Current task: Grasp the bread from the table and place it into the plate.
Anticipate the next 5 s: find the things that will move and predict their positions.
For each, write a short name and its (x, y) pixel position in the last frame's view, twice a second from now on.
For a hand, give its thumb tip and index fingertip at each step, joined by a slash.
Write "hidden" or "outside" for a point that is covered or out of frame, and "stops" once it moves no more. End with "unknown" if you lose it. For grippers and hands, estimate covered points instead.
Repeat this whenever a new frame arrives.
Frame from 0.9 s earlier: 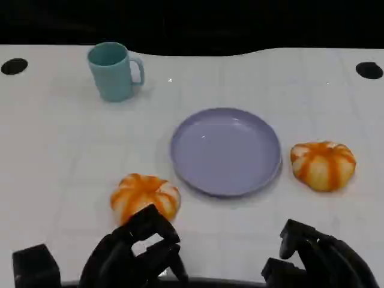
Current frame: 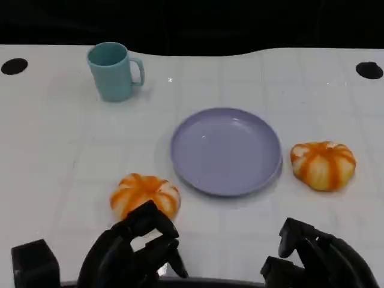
orange-striped bread roll: (145, 200) (145, 200) (145, 200) (145, 200) (145, 200) (145, 200) (144, 201) (144, 200) (142, 194) (139, 174) (148, 150)
left robot hand: (186, 277)/(177, 236) (179, 263)/(179, 227) (161, 236)/(173, 171) (149, 226)/(170, 155) (144, 232)/(164, 172) (147, 224)/(162, 174) (147, 217)/(161, 180) (152, 212)/(161, 183) (153, 208)/(157, 182) (149, 195)/(151, 171) (156, 176)/(158, 150)
right robot hand: (268, 281)/(283, 256) (266, 280)/(280, 254) stops

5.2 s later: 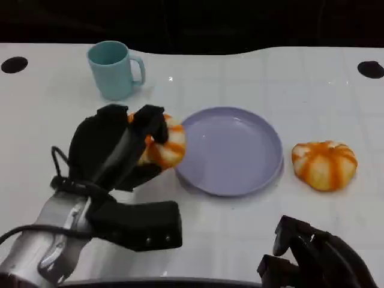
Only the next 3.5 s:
orange-striped bread roll: (152, 142) (191, 124) (214, 129) (218, 143) (216, 158) stops
left robot hand: (160, 169)/(162, 142) (196, 150)/(200, 123) (214, 154)/(224, 125) (215, 163)/(229, 123) (212, 169)/(228, 112) (208, 176)/(216, 124) (191, 208)/(182, 188) (185, 259)/(173, 220)

